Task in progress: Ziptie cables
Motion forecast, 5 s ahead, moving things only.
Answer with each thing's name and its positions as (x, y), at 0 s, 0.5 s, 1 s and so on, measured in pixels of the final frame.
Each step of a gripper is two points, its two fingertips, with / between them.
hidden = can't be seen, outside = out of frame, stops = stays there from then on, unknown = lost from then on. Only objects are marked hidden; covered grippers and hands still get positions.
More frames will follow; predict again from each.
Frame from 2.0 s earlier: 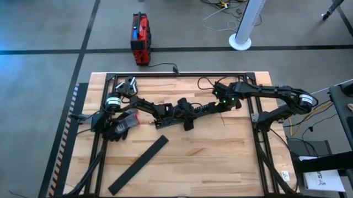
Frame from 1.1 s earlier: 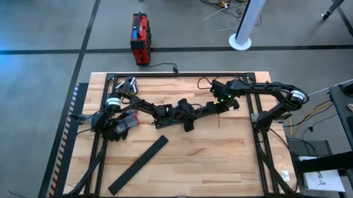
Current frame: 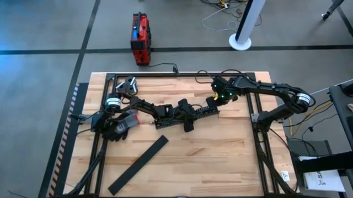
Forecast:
thin black zip tie: (218, 111) (218, 112) (218, 112) (218, 113) (218, 113) (218, 114) (217, 116) (216, 117) (215, 118) (216, 117) (219, 116)
right gripper: (216, 107)/(218, 108) (216, 108)/(218, 108) (216, 109)/(218, 109) (216, 109)/(218, 110) (216, 110)/(218, 111) (216, 111)/(218, 112) (215, 112)/(217, 113) (213, 114)/(215, 116) (211, 115)/(212, 117) (210, 115)/(212, 116) (213, 113)/(214, 115)

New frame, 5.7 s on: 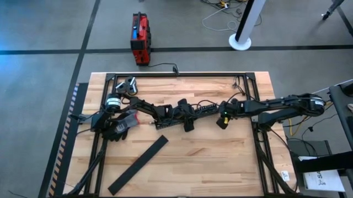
left gripper: (201, 109)/(202, 117) (201, 109)/(202, 117) (201, 109)/(202, 117) (201, 109)/(202, 117) (200, 109)/(201, 118) (189, 107)/(190, 117) (175, 104)/(176, 115) (162, 103)/(163, 115) (153, 104)/(155, 116) stops
right gripper: (217, 110)/(218, 112) (217, 109)/(218, 111) (217, 109)/(218, 112) (215, 110)/(215, 112) (211, 110)/(211, 115) (197, 118)/(197, 127) (181, 129)/(181, 141) (162, 137)/(164, 152) (140, 141)/(148, 154) (135, 154)/(149, 163) (139, 156)/(147, 166)

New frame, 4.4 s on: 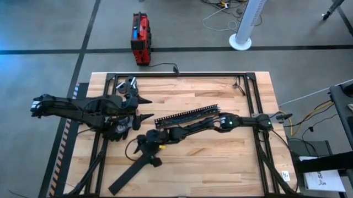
flat black duct cover: (138, 165) (138, 165) (144, 164) (167, 163) (190, 157) (203, 148) stops
left gripper: (153, 102)/(154, 114) (155, 103)/(157, 115) (157, 109)/(157, 121) (160, 114)/(160, 125) (161, 116)/(161, 127) stops
right gripper: (134, 153)/(149, 162) (138, 156)/(148, 165) (147, 156)/(153, 164) (166, 157)/(171, 166) (187, 152)/(191, 161) (193, 144)/(197, 156) (177, 146)/(183, 161) (169, 150)/(177, 164) (179, 142)/(185, 157) (180, 138)/(185, 156) (169, 139)/(173, 159)

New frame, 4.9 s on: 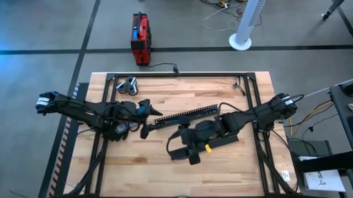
flat black duct cover: (204, 146) (204, 146) (204, 146) (204, 146) (204, 146) (203, 147) (203, 146) (205, 144) (209, 133) (213, 122) (216, 112)
left gripper: (163, 115)/(163, 127) (164, 115)/(164, 127) (164, 115)/(164, 127) (166, 116)/(166, 128) (171, 119)/(170, 131) (173, 118)/(173, 129) (175, 117)/(176, 128) (174, 115)/(176, 125) (170, 106)/(174, 116) (165, 98)/(172, 107) (164, 93)/(171, 102)
right gripper: (168, 139)/(172, 159) (173, 141)/(180, 157) (178, 144)/(183, 158) (174, 150)/(183, 161) (173, 151)/(177, 163) (174, 149)/(178, 161) (176, 148)/(179, 160) (178, 146)/(180, 157) (181, 134)/(182, 145) (184, 122)/(185, 133) (188, 111)/(188, 122)

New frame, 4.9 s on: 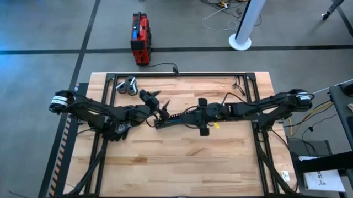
black slotted cable duct: (187, 117) (187, 117) (186, 117) (183, 116) (179, 116) (175, 116) (170, 115) stops
flat black duct cover: (216, 114) (219, 107) (222, 102) (224, 103) (225, 105) (224, 107) (220, 109) stops
thin black zip tie: (228, 115) (228, 115) (228, 115) (226, 113) (223, 112) (220, 111) (216, 112) (215, 117) (215, 120) stops
left gripper: (161, 91)/(170, 100) (174, 98)/(176, 110) (185, 104)/(182, 118) (184, 107)/(182, 118) (183, 109)/(183, 119) (181, 111)/(181, 119) (176, 111)/(177, 119) stops
right gripper: (186, 113)/(186, 124) (195, 105)/(196, 115) (202, 99)/(203, 109) (205, 101)/(206, 111) (207, 103)/(208, 112) (207, 105)/(208, 115) (202, 106)/(203, 116) stops

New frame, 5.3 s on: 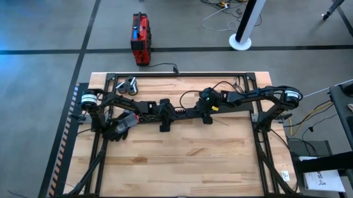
thin black zip tie: (215, 120) (215, 119) (213, 113) (215, 115) (215, 115) (215, 115) (214, 113) (214, 110) stops
left gripper: (175, 112)/(175, 120) (175, 112)/(176, 119) (178, 110)/(179, 118) (181, 108)/(183, 118) stops

